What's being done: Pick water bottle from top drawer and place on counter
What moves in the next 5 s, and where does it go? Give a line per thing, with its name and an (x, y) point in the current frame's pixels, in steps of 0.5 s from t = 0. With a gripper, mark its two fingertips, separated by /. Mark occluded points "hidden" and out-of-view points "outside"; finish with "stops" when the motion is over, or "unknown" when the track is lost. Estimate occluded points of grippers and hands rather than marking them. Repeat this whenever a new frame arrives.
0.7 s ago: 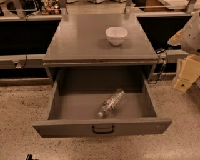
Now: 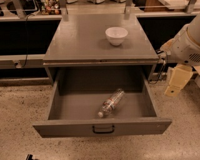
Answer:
robot gripper with yellow fingers: (160, 49)/(167, 96) (148, 50)/(161, 94) (137, 50)/(155, 93) (132, 51)/(151, 92) (125, 65)/(145, 102) (120, 75)/(141, 109) (115, 77)/(138, 108) (106, 85)/(134, 108) (103, 92)/(131, 107) (105, 95)/(127, 105) (108, 95)/(120, 102)

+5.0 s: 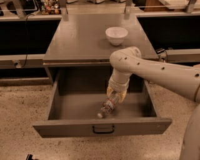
clear plastic water bottle: (110, 103) (107, 97) (105, 92) (104, 89) (100, 84) (94, 72) (87, 55) (86, 47) (85, 39) (87, 42) (87, 46)
robot gripper with yellow fingers: (108, 95)/(120, 102) (107, 90)/(118, 97) (106, 85)/(116, 94) (105, 83)/(115, 92) (102, 77)/(112, 85) (95, 65)/(105, 72) (87, 48)/(97, 55) (87, 41)/(97, 49) (87, 33)/(96, 42) (88, 36)/(97, 45) (89, 40)/(97, 49)

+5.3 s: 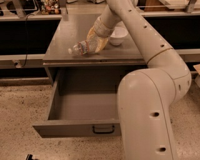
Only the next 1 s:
robot gripper with yellow fingers: (87, 39)/(97, 52) (83, 31)/(102, 55) (82, 25)/(103, 54)

